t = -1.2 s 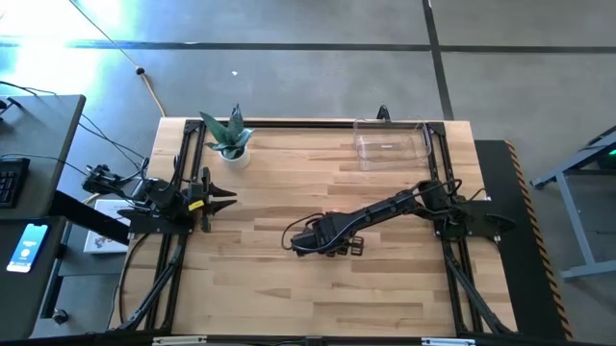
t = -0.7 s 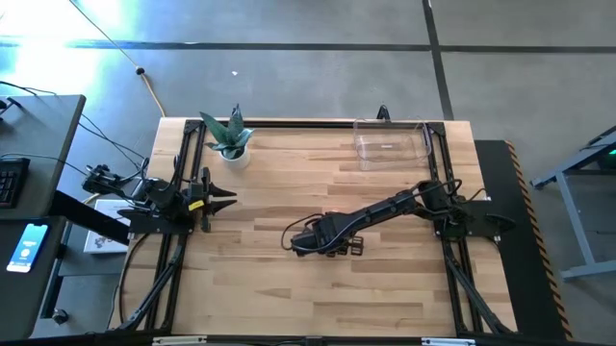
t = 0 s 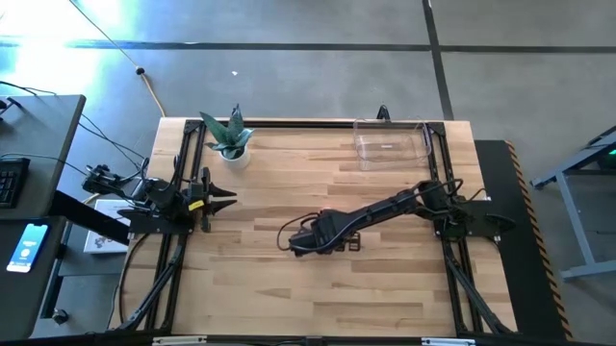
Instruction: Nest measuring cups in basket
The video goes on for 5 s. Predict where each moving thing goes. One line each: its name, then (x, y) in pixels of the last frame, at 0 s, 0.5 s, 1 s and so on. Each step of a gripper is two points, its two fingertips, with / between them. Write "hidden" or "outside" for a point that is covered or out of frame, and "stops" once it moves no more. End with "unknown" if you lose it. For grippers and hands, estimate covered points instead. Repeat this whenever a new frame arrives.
stack of colorful measuring cups: hidden hidden (331, 196) (338, 166) (347, 129) (367, 104) (372, 118) (376, 133) (378, 138) (378, 141) (378, 144)
robot's right gripper: (324, 242)/(332, 242) (324, 236)/(332, 237) (326, 217)/(334, 216) (334, 190)/(342, 188) (347, 158)/(355, 154) (374, 126)/(381, 122) (387, 127)/(393, 123) (390, 147)/(395, 142) (388, 154)/(391, 148) stops

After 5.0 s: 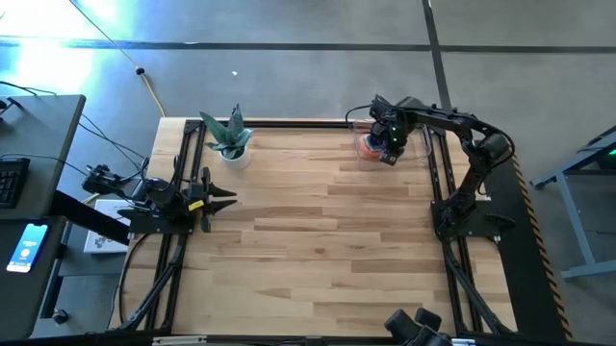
robot's right gripper: (392, 156)/(396, 148) (393, 154)/(398, 145) (381, 149)/(388, 142) (364, 163)/(368, 155) (374, 194)/(374, 185) (385, 205)/(383, 195) stops

